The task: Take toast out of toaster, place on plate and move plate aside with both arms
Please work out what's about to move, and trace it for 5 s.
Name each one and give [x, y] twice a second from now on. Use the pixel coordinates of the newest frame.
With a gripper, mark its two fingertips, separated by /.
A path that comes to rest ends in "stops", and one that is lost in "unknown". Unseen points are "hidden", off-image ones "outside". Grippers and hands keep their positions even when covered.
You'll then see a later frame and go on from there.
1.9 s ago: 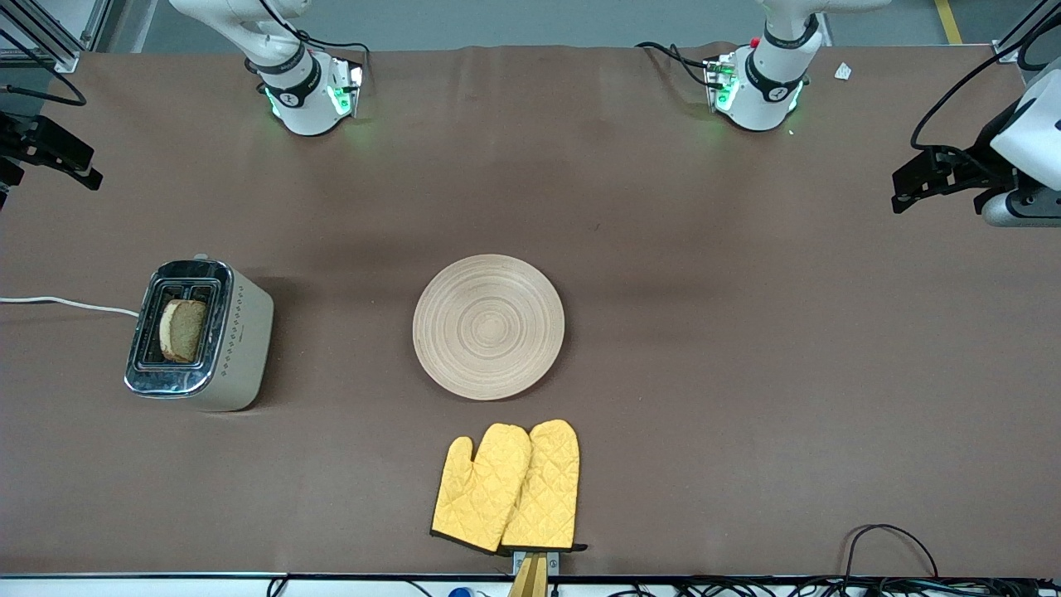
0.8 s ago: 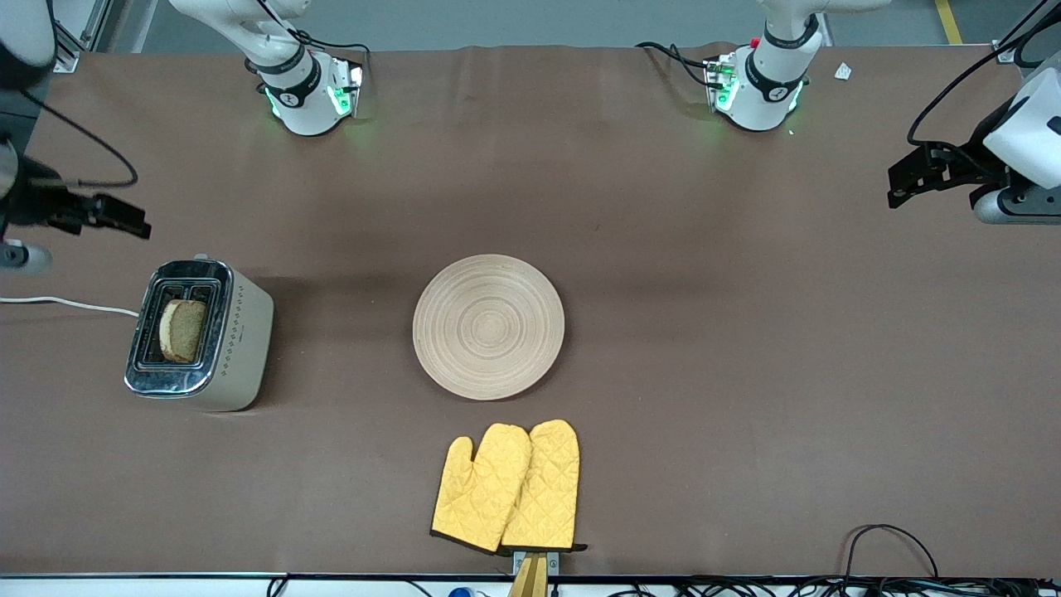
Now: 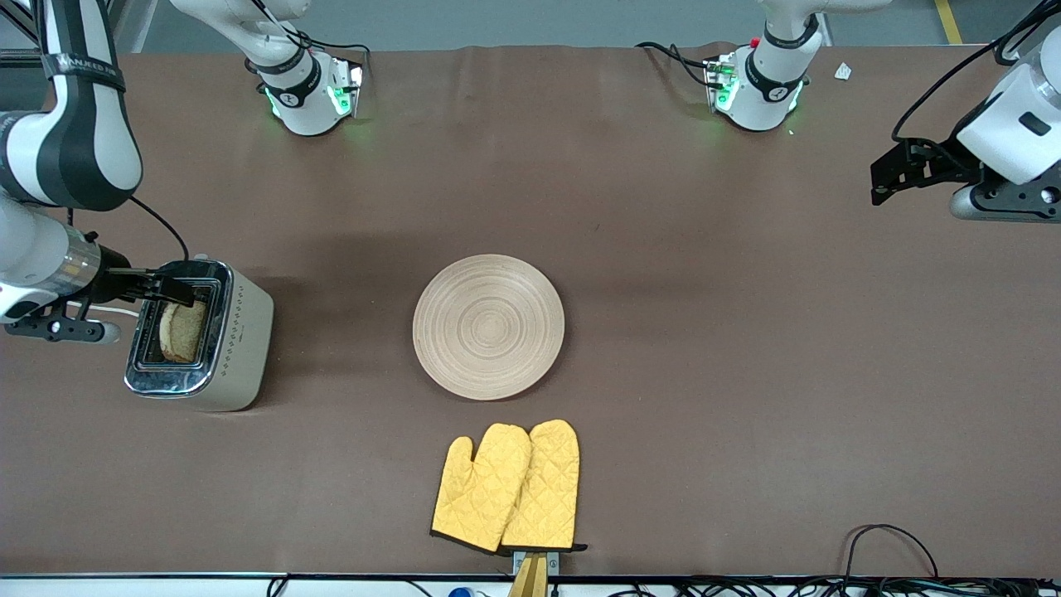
slice of toast: [186, 332] [186, 332] [186, 332] [171, 313] [157, 266] [271, 273] [383, 296] [464, 309] [481, 318] [465, 325] [459, 327]
robot's right gripper: [134, 297]/[187, 302] [153, 320]/[203, 324] [169, 324]/[186, 326] [163, 306]/[169, 307] [129, 246]/[137, 246] [246, 251]/[252, 251] [367, 290]/[372, 290] [446, 300]/[450, 300] [468, 309]/[472, 309] [439, 319]/[446, 319] [415, 313]/[441, 313]

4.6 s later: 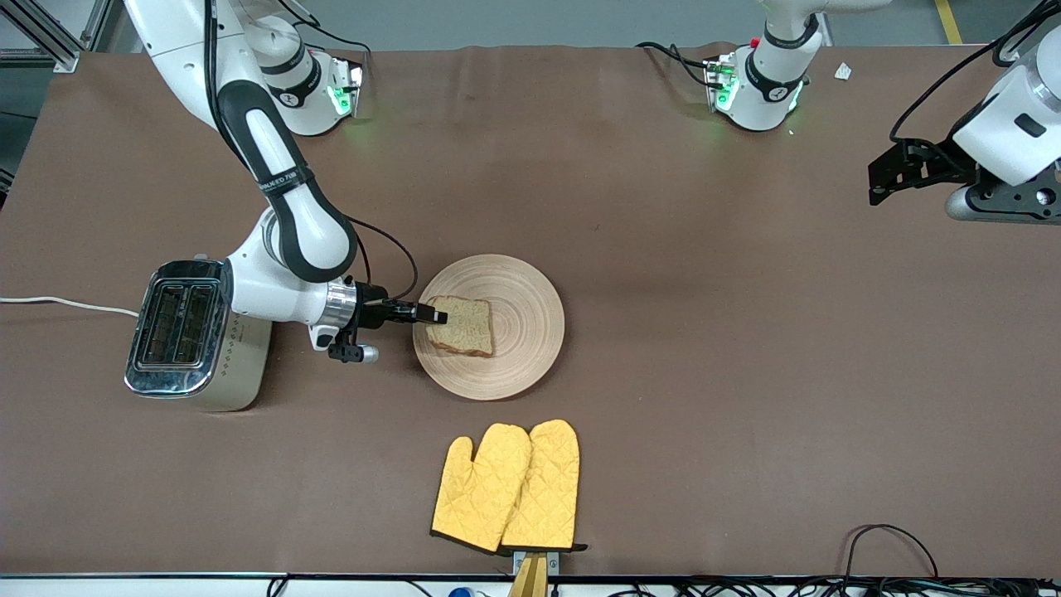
slice of toast: [461, 327] [458, 327] [455, 328] [454, 328] [454, 328] [454, 328] [454, 328] [454, 328] [454, 328] [454, 328] [495, 350]
round wooden plate: [489, 327] [489, 327] [489, 327] [489, 327] [489, 327] [489, 327] [489, 327] [489, 327] [489, 327] [489, 327] [532, 348]
robot's left gripper: [874, 199]/[949, 204] [876, 200]/[951, 204] [850, 198]/[919, 207] [768, 226]/[824, 243] [669, 299]/[704, 318] [591, 331]/[612, 350] [563, 346]/[579, 359] [552, 340]/[565, 350] [543, 337]/[553, 344] [543, 340]/[545, 341] [567, 365]/[569, 366]
robot's right gripper: [435, 318]/[446, 318] [409, 311]/[435, 310] [345, 283]/[377, 284] [195, 239]/[242, 234] [85, 223]/[146, 218] [10, 204]/[78, 202] [18, 174]/[86, 170] [18, 181]/[89, 178] stops

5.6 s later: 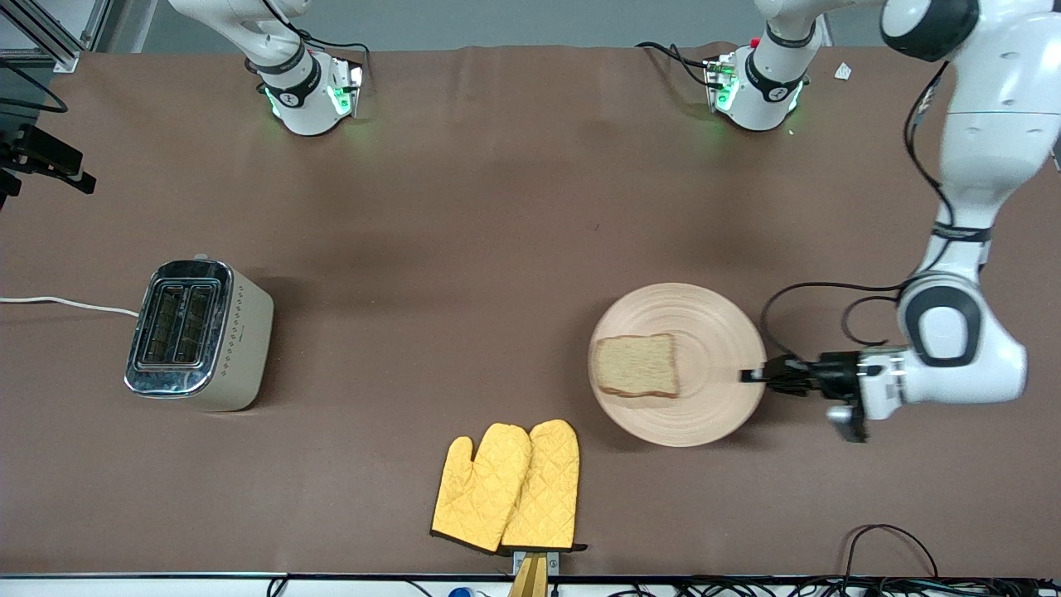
slice of toast: [637, 365] [708, 375] [719, 386] stops
round wooden plate: [676, 365] [746, 371] [756, 381] stops
robot's left gripper: [740, 377]/[742, 379] [814, 377]/[815, 378] [817, 383]/[820, 386] [841, 382]/[857, 397] [886, 375]/[916, 391] [855, 339]/[907, 344] [802, 290]/[865, 286] [853, 231]/[923, 223] [905, 189]/[978, 180] [904, 172]/[977, 165] [888, 171]/[962, 169]
robot's right gripper: [21, 189]/[90, 187] [20, 190]/[90, 188] [22, 190]/[92, 188] [21, 191]/[91, 189] [21, 192]/[92, 189] [23, 192]/[94, 189] [28, 194]/[100, 190] [11, 194]/[84, 193] [14, 198]/[86, 195] [10, 201]/[81, 198] outside/[48, 198]

